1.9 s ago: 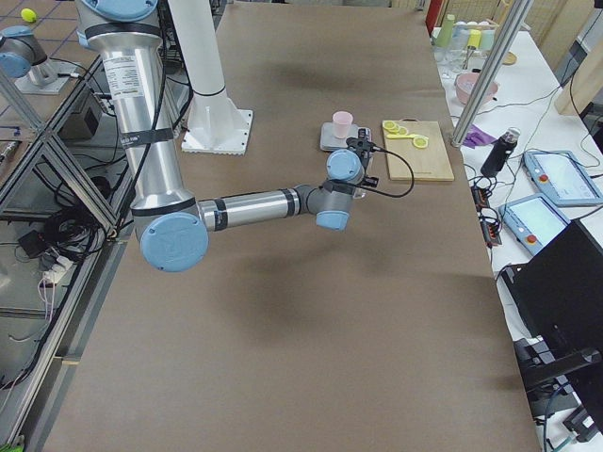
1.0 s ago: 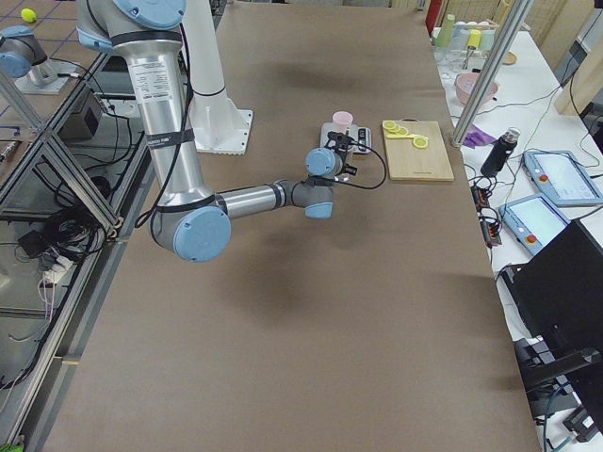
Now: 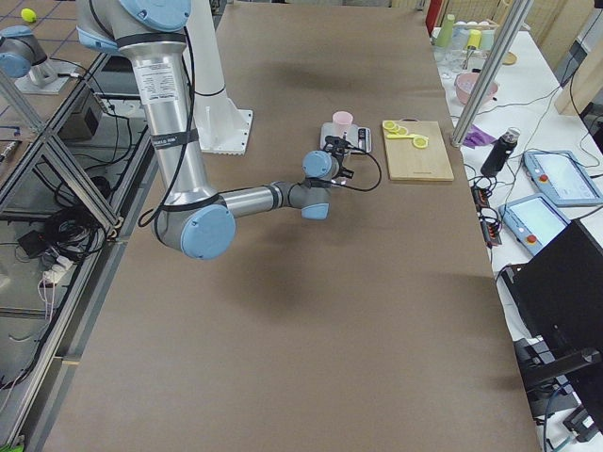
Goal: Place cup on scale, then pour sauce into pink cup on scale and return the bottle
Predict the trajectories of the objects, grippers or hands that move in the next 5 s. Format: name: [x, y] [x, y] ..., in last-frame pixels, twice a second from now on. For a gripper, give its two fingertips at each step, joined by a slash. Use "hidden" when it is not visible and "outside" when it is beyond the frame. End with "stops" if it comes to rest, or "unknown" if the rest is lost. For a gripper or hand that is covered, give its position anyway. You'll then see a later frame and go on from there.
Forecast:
black robot gripper: [351, 173]/[327, 171] [351, 174]/[327, 172] [351, 176]/[327, 173] [352, 178]/[328, 175] [354, 182]/[331, 178] [359, 191]/[337, 186] [371, 214]/[355, 207] [383, 237]/[373, 228] [389, 274]/[384, 265] [386, 305]/[385, 294] [371, 316]/[373, 306]

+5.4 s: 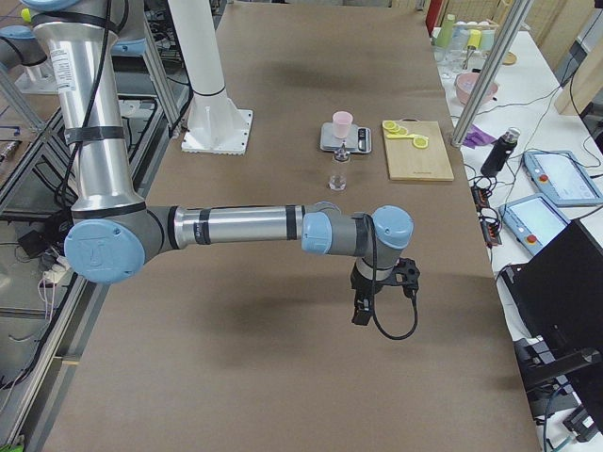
black robot gripper: [359, 325]/[363, 315] [356, 329]/[359, 320] [359, 340]/[362, 330] [357, 333]/[360, 323] [354, 319]/[357, 310] [352, 313]/[354, 304] [350, 312]/[353, 303] [349, 312]/[351, 302] [347, 309]/[350, 300] [346, 306]/[348, 297] [343, 305]/[345, 296]

